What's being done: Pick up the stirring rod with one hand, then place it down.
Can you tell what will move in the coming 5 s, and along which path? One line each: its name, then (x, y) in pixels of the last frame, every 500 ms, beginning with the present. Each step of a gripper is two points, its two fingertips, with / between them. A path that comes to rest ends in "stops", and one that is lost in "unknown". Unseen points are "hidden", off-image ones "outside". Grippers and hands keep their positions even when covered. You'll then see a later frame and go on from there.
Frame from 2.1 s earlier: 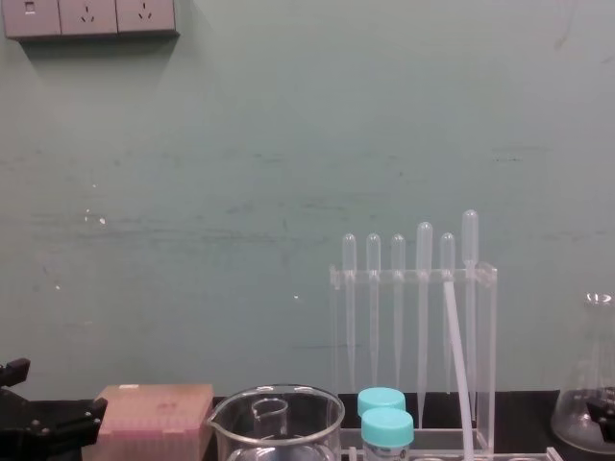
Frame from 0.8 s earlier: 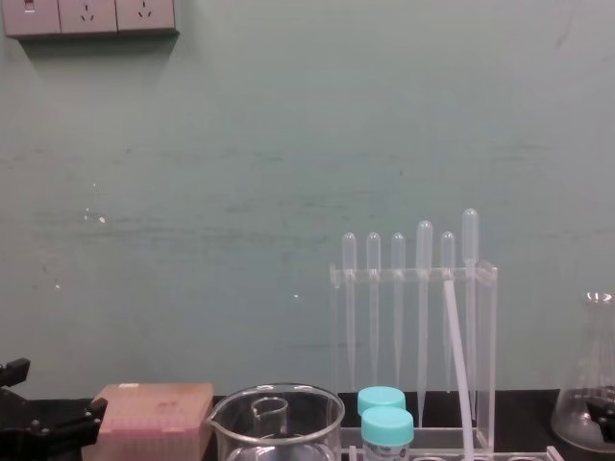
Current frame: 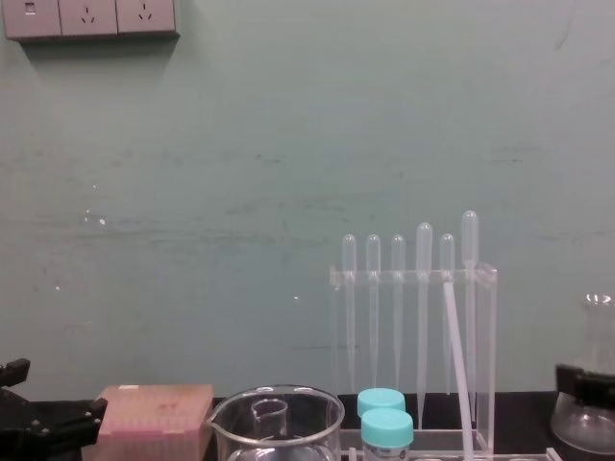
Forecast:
white plastic stirring rod: (463, 401) (463, 401) (463, 401) (463, 401) (463, 401) (464, 401) (468, 388) (471, 322) (485, 235) (492, 218) (495, 216)
right black gripper: (559, 378)/(613, 367) (489, 356)/(549, 346) (435, 339)/(493, 329) (422, 335)/(474, 325) (427, 333)/(468, 325) (442, 331)/(461, 327) (452, 316)/(462, 313) (462, 245)/(471, 243) (479, 154)/(488, 151) (486, 136)/(495, 134) (489, 135)/(497, 133)

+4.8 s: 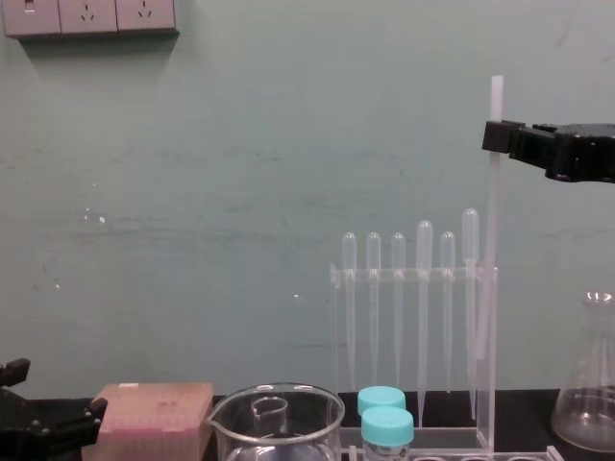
white plastic stirring rod: (493, 217) (497, 215) (497, 219) (495, 223) (492, 226) (490, 232) (489, 255) (488, 302) (481, 335) (473, 352) (473, 371)
right black gripper: (487, 135)/(496, 134) (491, 134)/(500, 132) (491, 136)/(500, 134) (489, 141)/(498, 139) (486, 145)/(495, 142) (483, 149)/(493, 147) (481, 174)/(491, 170) (477, 222)/(488, 217) (469, 255)/(481, 249) (460, 273)/(473, 266) (459, 294)/(472, 287)

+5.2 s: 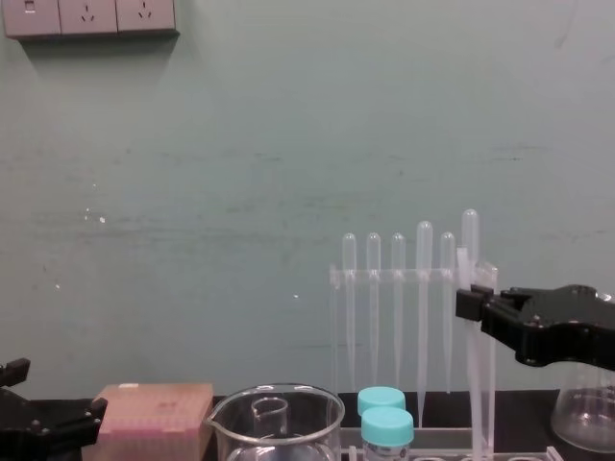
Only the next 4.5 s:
white plastic stirring rod: (474, 379) (473, 401) (472, 405) (471, 405) (469, 405) (479, 405) (512, 418) (520, 421) stops
right black gripper: (459, 303)/(473, 297) (456, 328)/(470, 322) (456, 332)/(469, 326) (449, 335)/(472, 323) (434, 342)/(478, 318) (433, 341)/(490, 314) (499, 361)/(567, 341) (581, 347)/(613, 333) (604, 349)/(613, 336) (604, 355)/(613, 342)

